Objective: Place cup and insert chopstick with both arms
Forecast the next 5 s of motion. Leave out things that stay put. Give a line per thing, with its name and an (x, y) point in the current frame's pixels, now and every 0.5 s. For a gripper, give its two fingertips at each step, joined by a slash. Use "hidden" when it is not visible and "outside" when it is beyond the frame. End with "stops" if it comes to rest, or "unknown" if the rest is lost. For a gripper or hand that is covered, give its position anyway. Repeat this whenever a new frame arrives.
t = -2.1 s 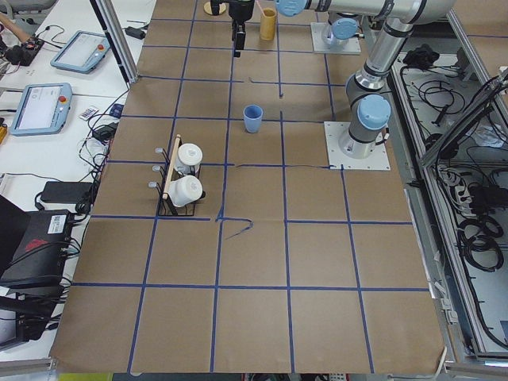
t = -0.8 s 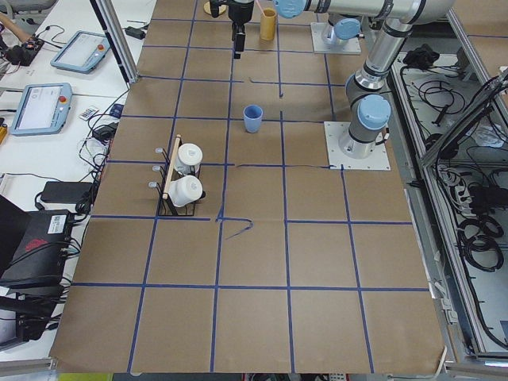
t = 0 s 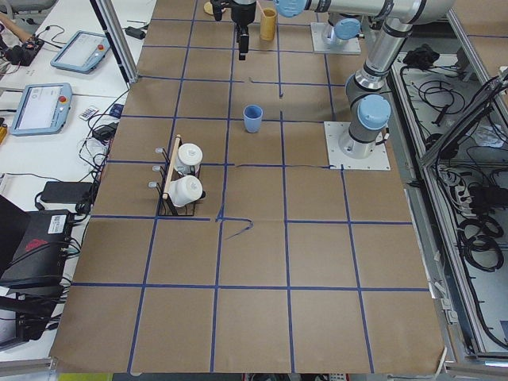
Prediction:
light blue cup: (252, 118) (252, 118) (252, 118) (252, 118) (252, 118) (252, 118) (252, 118) (252, 118) (252, 118) (241, 95) (229, 72)
robot's left gripper: (242, 61)/(239, 45) (242, 65)/(239, 49) (246, 93)/(244, 77) (255, 112)/(253, 96) (256, 114)/(254, 98) (260, 121)/(258, 106) (259, 126)/(256, 112) (260, 128)/(257, 116) (257, 124)/(257, 121) (247, 106)/(247, 105) (234, 76)/(234, 75)

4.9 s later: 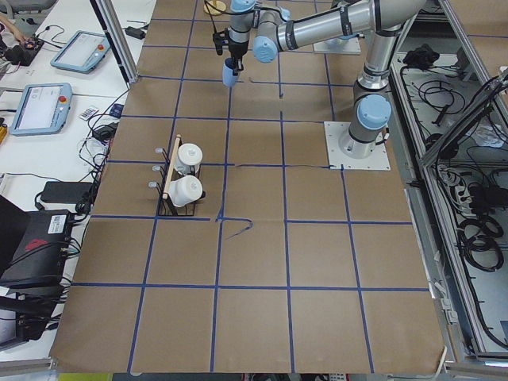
light blue cup: (230, 72) (224, 72) (218, 72) (213, 71) stops
robot's left gripper: (236, 78)/(236, 78) (223, 65)/(222, 65) (222, 71)/(221, 71) (218, 73)/(218, 71) (214, 72)/(211, 59) (212, 73)/(211, 58) (222, 80)/(222, 64) (235, 76)/(232, 59) (239, 69)/(234, 52) stops
robot's right gripper: outside outside outside outside outside outside outside outside (261, 8)/outside (262, 11)/(261, 2) (262, 11)/(261, 5)

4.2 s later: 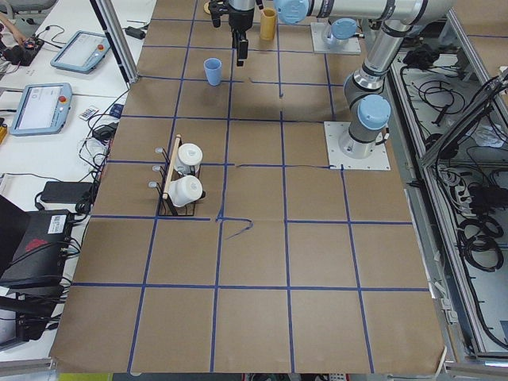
robot's right gripper: (262, 10)/outside (262, 11)/(261, 4) (262, 11)/(261, 6) (261, 11)/(260, 6) (260, 9)/(260, 7) (259, 7)/(259, 6) outside outside outside outside (204, 16)/(204, 15)

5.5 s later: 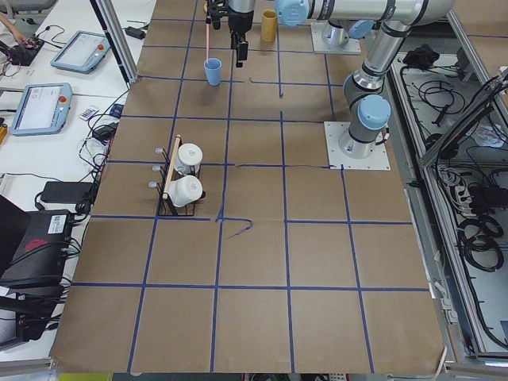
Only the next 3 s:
pink chopstick: (207, 38) (211, 45) (214, 52) (217, 58) stops
robot's right gripper: (207, 25)/(208, 24) (212, 26)/(212, 25) (212, 29)/(212, 25) (214, 17)/(216, 6) outside outside outside

